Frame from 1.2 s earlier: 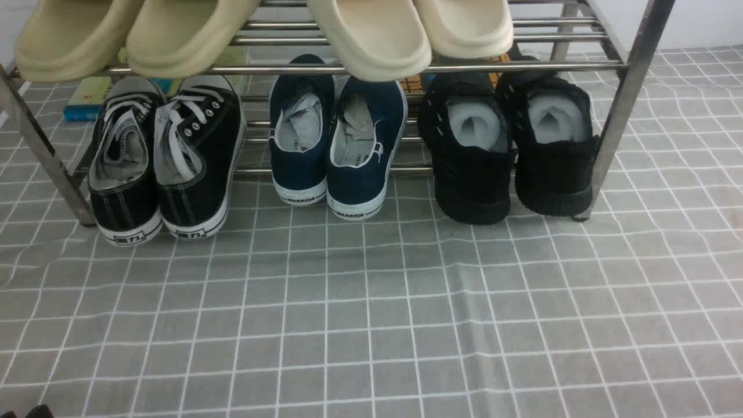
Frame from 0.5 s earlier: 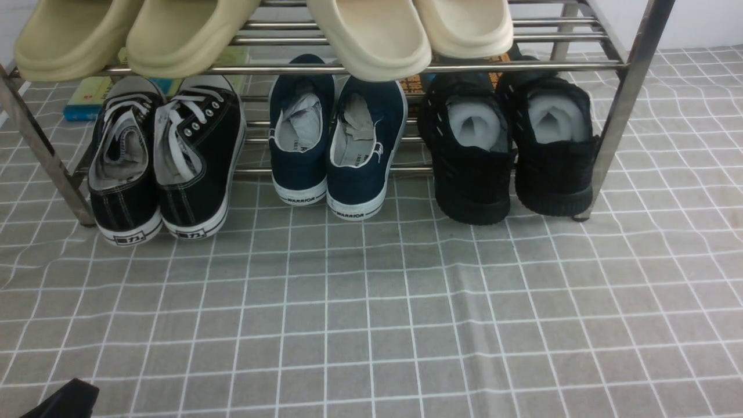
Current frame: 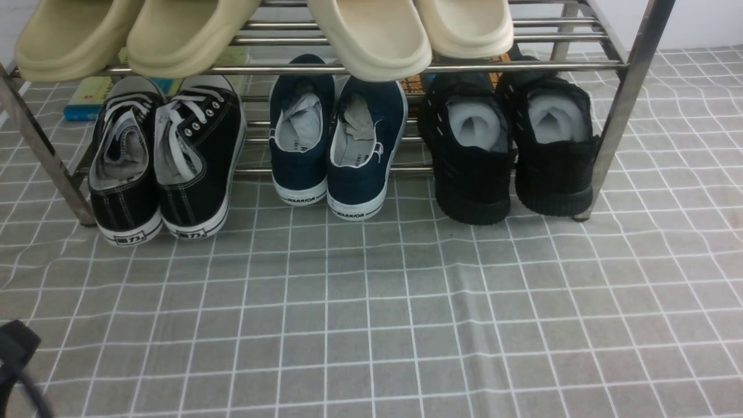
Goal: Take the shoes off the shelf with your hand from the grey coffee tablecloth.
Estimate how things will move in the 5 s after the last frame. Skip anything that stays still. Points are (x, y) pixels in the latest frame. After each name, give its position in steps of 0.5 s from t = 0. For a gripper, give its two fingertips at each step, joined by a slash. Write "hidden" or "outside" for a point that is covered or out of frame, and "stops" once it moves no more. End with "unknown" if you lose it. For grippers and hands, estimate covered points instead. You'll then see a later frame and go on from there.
black canvas sneaker with white laces: (127, 163) (127, 163) (127, 163) (127, 166) (77, 230) (72, 276) (81, 312) stops
black canvas sneaker with white laces: (199, 156) (199, 156) (199, 156) (199, 156) (199, 156) (199, 156) (199, 156) (198, 158) (192, 202) (189, 248) (191, 271)
robot's left gripper: (20, 339)/(20, 339) outside (44, 203)/(88, 167) (84, 207)/(100, 194) outside (25, 336)/(29, 334) outside/(2, 298) (129, 193)/(169, 171) (153, 238)/(155, 237) (147, 324)/(149, 323) (149, 343)/(151, 342)

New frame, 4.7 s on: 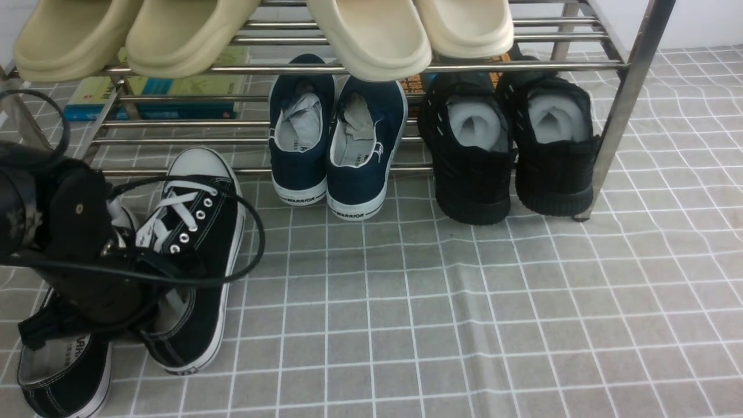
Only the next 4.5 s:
black canvas sneaker with white laces: (189, 260) (191, 282) (187, 308) stops
robot's left gripper: (145, 333)/(147, 332) (141, 356)/(144, 355) (118, 361)/(143, 351) (60, 346)/(68, 345) (87, 373)/(87, 373) (67, 390)/(68, 390) outside outside stops

